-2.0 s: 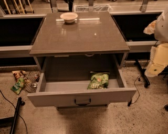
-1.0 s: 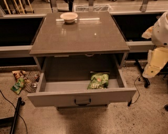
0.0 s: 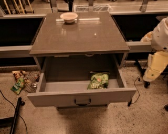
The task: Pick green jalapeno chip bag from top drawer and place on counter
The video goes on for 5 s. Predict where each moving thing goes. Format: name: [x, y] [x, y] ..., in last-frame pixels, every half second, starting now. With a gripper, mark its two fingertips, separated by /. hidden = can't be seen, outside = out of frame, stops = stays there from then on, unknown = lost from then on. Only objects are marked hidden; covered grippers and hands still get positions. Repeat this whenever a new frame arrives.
robot gripper: [141, 41]/[144, 80] [143, 39]/[152, 84] [138, 42]/[147, 85] [131, 45]/[139, 84] [128, 49]/[135, 83] [127, 52]/[132, 83] [124, 55]/[129, 81] [120, 57]/[122, 82] [115, 59]/[116, 83] [110, 61]/[110, 83] [108, 63]/[107, 85]

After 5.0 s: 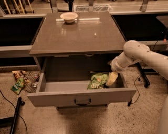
green jalapeno chip bag: [99, 81] [99, 80] [98, 79] [100, 78] [106, 73] [107, 71] [109, 69] [113, 59] [116, 46] [115, 38] [111, 34]
robot gripper: [108, 63]/[107, 85] [106, 67]/[104, 86] [104, 71]/[103, 82] [106, 71]/[105, 78] [111, 68]/[111, 72] [113, 67]/[113, 71] [115, 64]/[116, 69] [119, 52]/[120, 56] [122, 37]/[122, 42] [120, 30]/[121, 34] [116, 27]/[117, 31]

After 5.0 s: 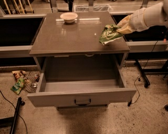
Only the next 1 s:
robot gripper: [116, 27]/[117, 31] [115, 27]/[115, 31] [113, 29]/[113, 33]

